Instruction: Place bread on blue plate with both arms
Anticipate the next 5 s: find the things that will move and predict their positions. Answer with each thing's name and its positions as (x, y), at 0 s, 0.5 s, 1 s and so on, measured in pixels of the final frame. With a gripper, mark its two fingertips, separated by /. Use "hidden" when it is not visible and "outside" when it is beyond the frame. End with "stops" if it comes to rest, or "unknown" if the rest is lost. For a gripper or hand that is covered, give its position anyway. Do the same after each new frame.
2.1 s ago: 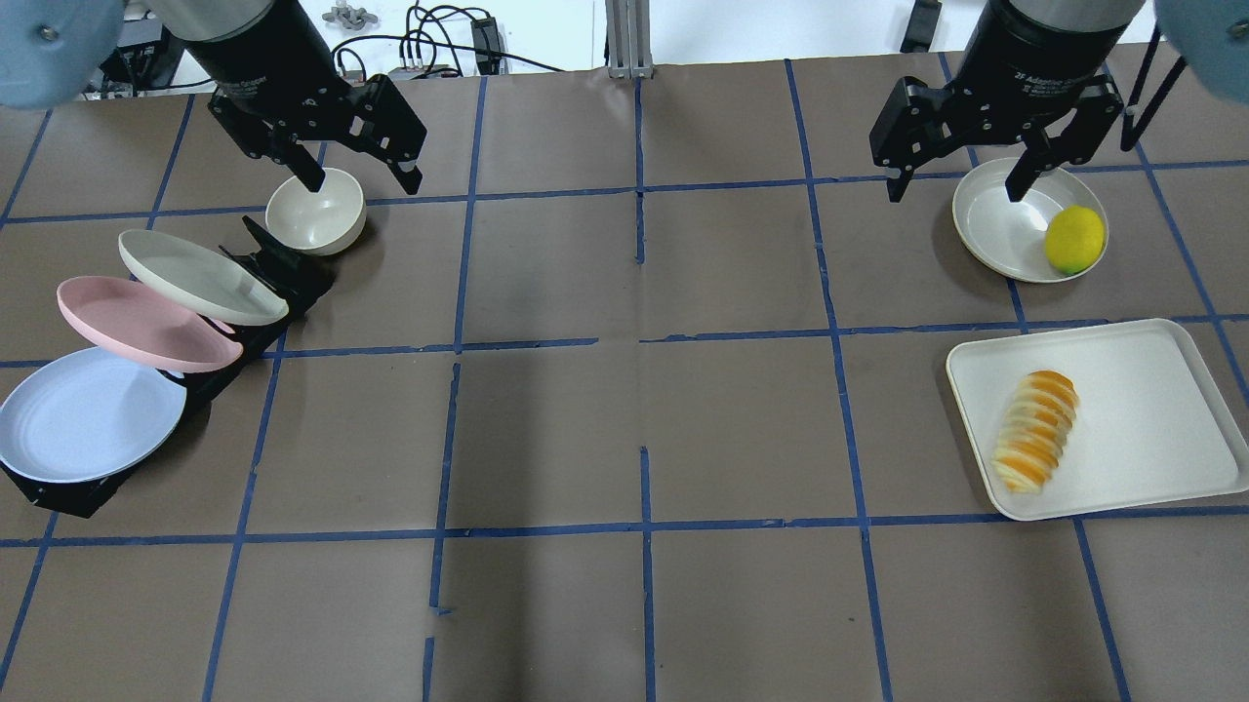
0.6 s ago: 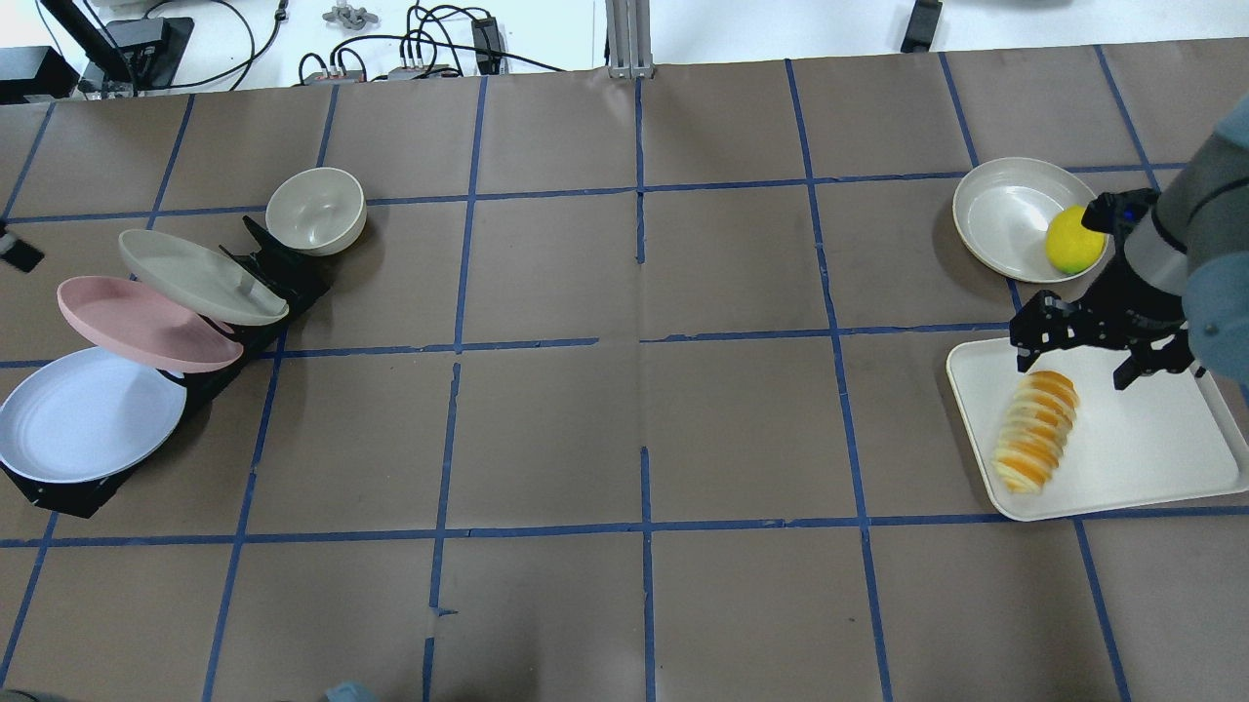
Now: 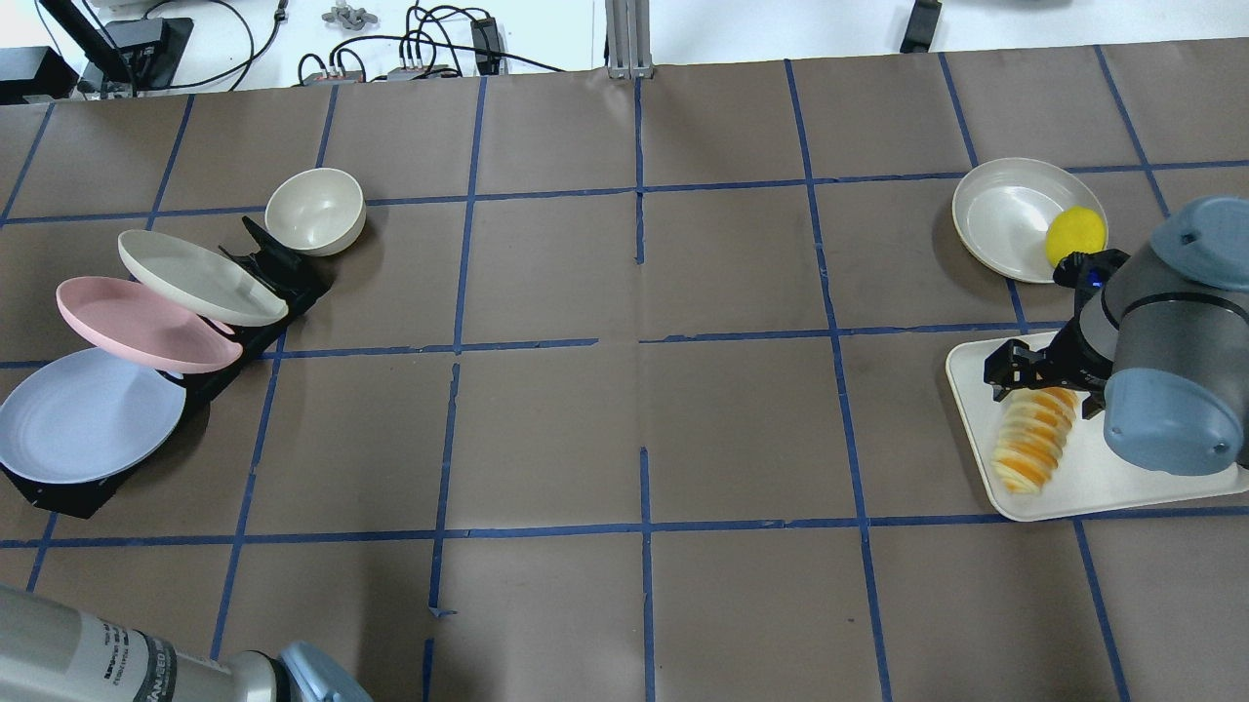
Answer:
striped bread roll: (1036, 429) (1036, 429) (1037, 428) (1041, 422) (1046, 416) (1056, 355) (1016, 320) (954, 301) (893, 313) (866, 335) (856, 348)
blue plate: (90, 413) (90, 413) (90, 413) (90, 413) (90, 413) (77, 403) (54, 388) (29, 371) (84, 309) (285, 246) (480, 234)
robot's left gripper: outside outside (34, 345)/(45, 355) (49, 363)/(60, 369) (55, 383)/(63, 386) (38, 378)/(40, 379) outside outside (11, 274)/(14, 274) (220, 211)/(223, 210) (405, 218)/(410, 216)
robot's right gripper: (1000, 393)/(1082, 410) (996, 394)/(1074, 410) (997, 402)/(1064, 412) (1024, 403)/(1039, 404) (1043, 386)/(1055, 387) (1059, 329)/(1068, 330) (1003, 247)/(1013, 247) (942, 248)/(952, 247) (884, 271)/(894, 270) (859, 292)/(868, 291) (837, 304)/(846, 301)

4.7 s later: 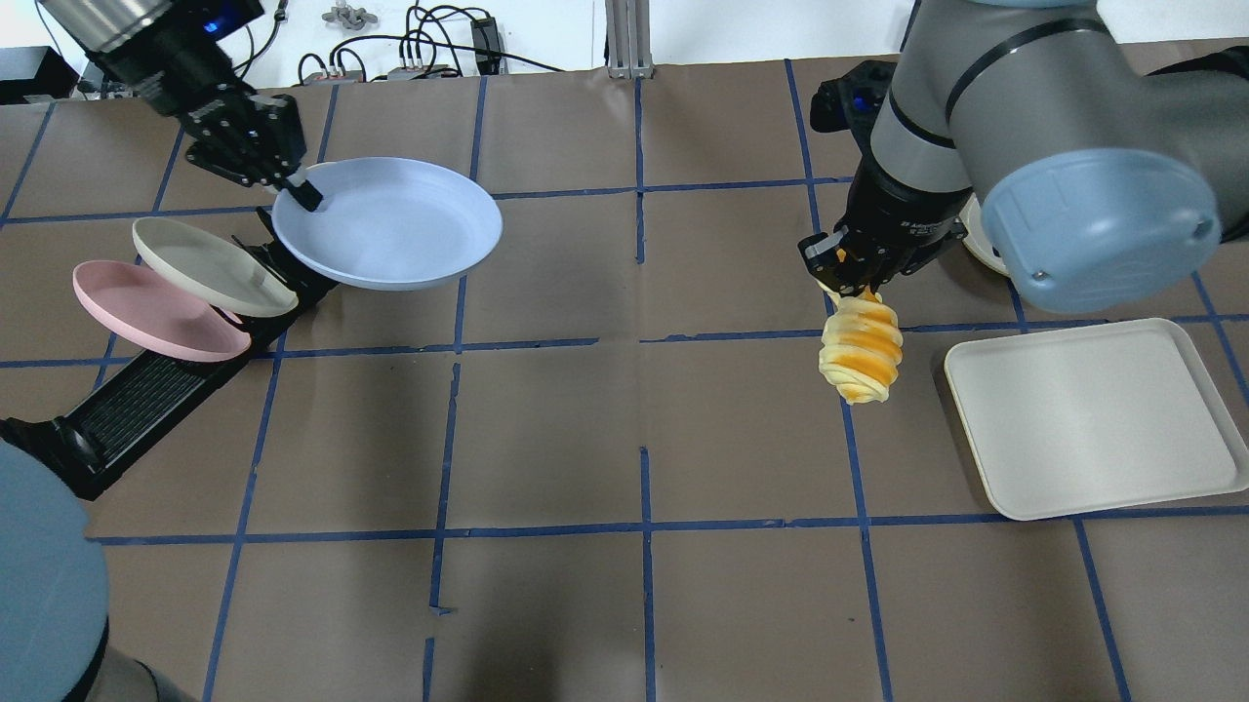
striped bread roll: (859, 343) (853, 352) (837, 361) (815, 371) (761, 369) (694, 343) (663, 319) (659, 319) (653, 325) stops
blue plate: (386, 222) (543, 247) (630, 305) (659, 329) stops
robot's left gripper: (311, 207)/(315, 205) (471, 234)/(475, 232) (582, 274)/(591, 271) (540, 308)/(596, 290) (423, 279)/(491, 263) (225, 166)/(307, 148) (86, 104)/(183, 83) (84, 109)/(183, 90) (88, 111)/(186, 91) (89, 114)/(187, 95) (151, 111)/(248, 97)
robot's right gripper: (847, 298)/(857, 296) (832, 310)/(840, 306) (813, 329)/(821, 325) (809, 330)/(816, 326) (742, 335)/(749, 332) (683, 304)/(690, 302) (652, 282)/(658, 280) (654, 291)/(662, 287) (639, 309)/(682, 290) (647, 311)/(711, 286) (761, 276)/(840, 259)

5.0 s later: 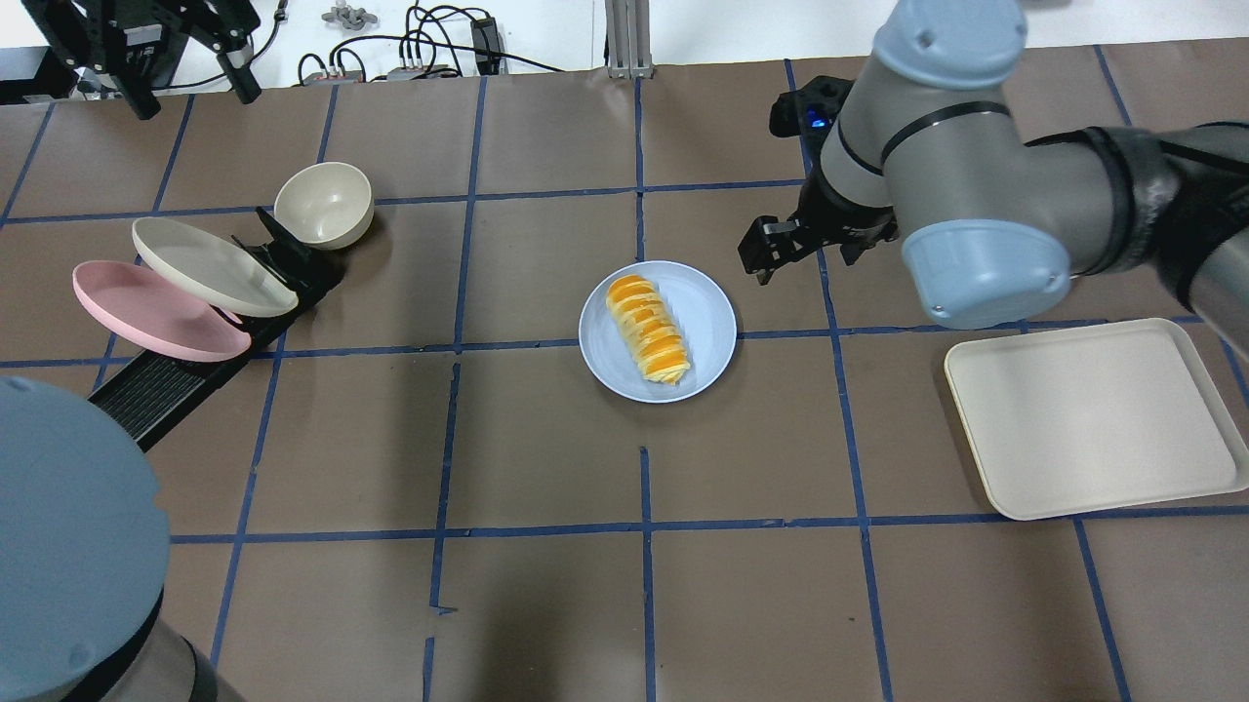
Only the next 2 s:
robot's left gripper: (153, 111)/(251, 97) (252, 115)/(348, 110) (309, 127)/(404, 125) (332, 167)/(426, 168) (354, 256)/(448, 260)
robot's right gripper: (763, 276)/(842, 259) (858, 277)/(950, 270) (908, 304)/(1014, 298) (943, 296)/(1060, 287) (938, 223)/(1055, 212)

